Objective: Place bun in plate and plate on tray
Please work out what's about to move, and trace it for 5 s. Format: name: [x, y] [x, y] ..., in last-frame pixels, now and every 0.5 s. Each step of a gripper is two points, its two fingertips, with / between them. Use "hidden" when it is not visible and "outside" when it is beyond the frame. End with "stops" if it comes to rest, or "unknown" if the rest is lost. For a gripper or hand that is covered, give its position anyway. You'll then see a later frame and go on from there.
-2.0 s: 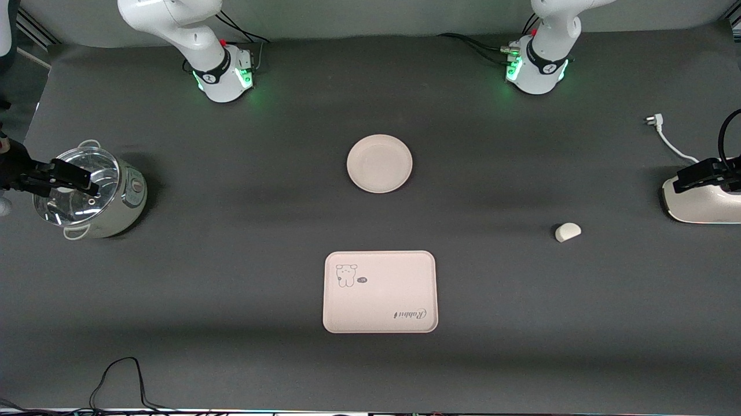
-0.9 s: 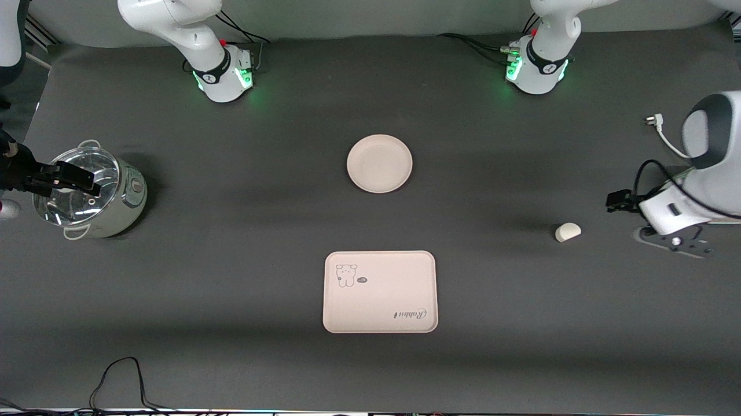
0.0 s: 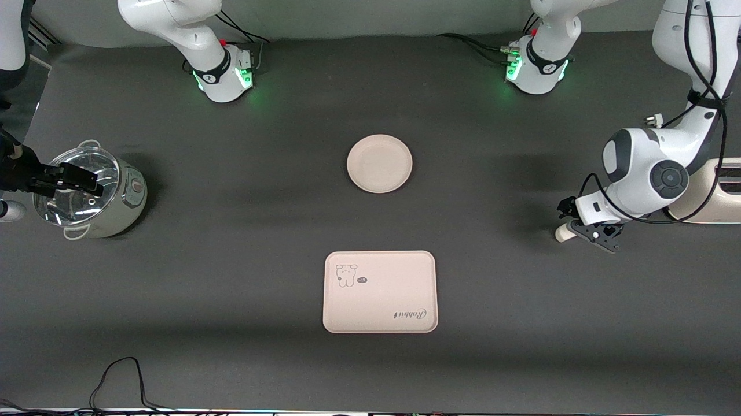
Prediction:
robot's left gripper: [562, 216]/[591, 232] [557, 223]/[578, 235] [565, 226]/[570, 229] [537, 186]/[540, 188] [426, 138]/[429, 139] [393, 152]/[397, 152] [382, 164]/[394, 164] [372, 165]/[401, 165] [372, 166]/[401, 166] [420, 191]/[458, 189] [554, 210]/[600, 209]
robot's right gripper: [55, 193]/[100, 192] [56, 193]/[100, 192] [51, 190]/[96, 189] [51, 189]/[96, 188] [51, 189]/[96, 188] [51, 189]/[95, 188] [51, 189]/[95, 188] [51, 189]/[96, 188] [53, 189]/[98, 188] [102, 178]/[146, 175] [257, 122]/[299, 119]

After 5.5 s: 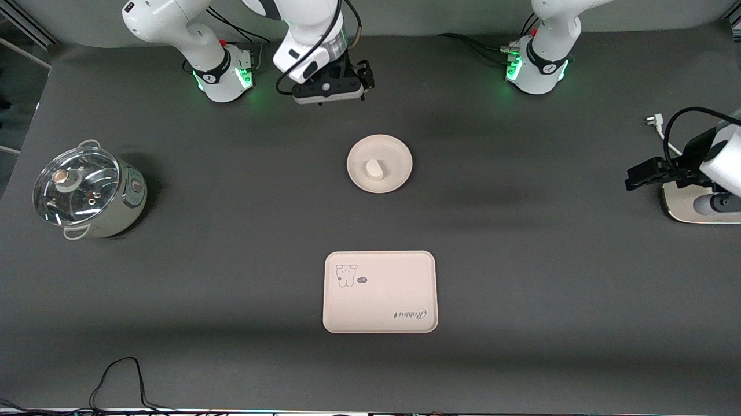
white bun: [374, 169] [374, 169] [374, 169] [374, 169] [374, 169] [375, 168] [376, 168] [375, 166] [368, 161] [366, 171] [372, 233]
round beige plate: [380, 163] [380, 163] [380, 163] [380, 163] [380, 163] [380, 163] [381, 162] [380, 160] [374, 155] [373, 164] [379, 226]
robot's left gripper: [628, 187]/[674, 184] [620, 183]/[669, 181] [620, 173]/[670, 171] [613, 172]/[662, 171] [628, 173]/[676, 171] [633, 173]/[681, 171] stops
robot's right gripper: [322, 101]/[361, 97] [331, 142]/[363, 136] [332, 161]/[360, 156] [332, 170]/[358, 166] [338, 164]/[363, 161] [344, 164]/[356, 163] [350, 163]/[350, 163] [350, 163]/[351, 163] [338, 153]/[339, 153] [334, 164]/[335, 163] [341, 228]/[342, 227]

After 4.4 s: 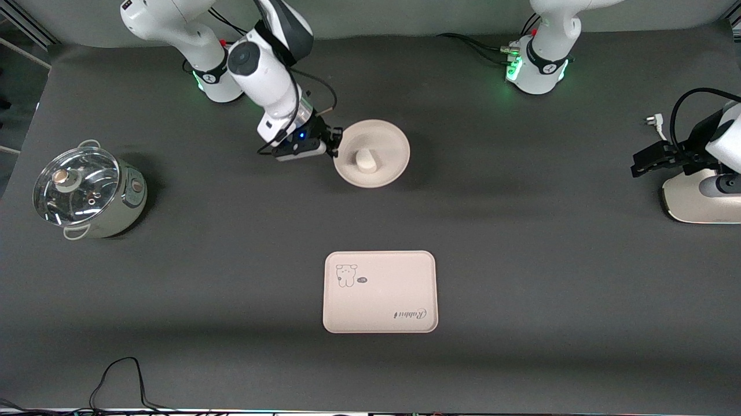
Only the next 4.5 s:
white bun: [365, 159] [373, 223] [370, 276] [370, 290] [371, 299] stops
round beige plate: [372, 153] [380, 216] [379, 268] [378, 282] [378, 292] stops
robot's right gripper: [335, 155]/[336, 155] [341, 216]/[342, 216] [336, 269]/[337, 269] [339, 287]/[340, 287] [342, 288]/[343, 288] [334, 292]/[352, 293] [297, 281]/[330, 283] [175, 223]/[213, 222] [69, 193]/[111, 191] [50, 194]/[94, 192]

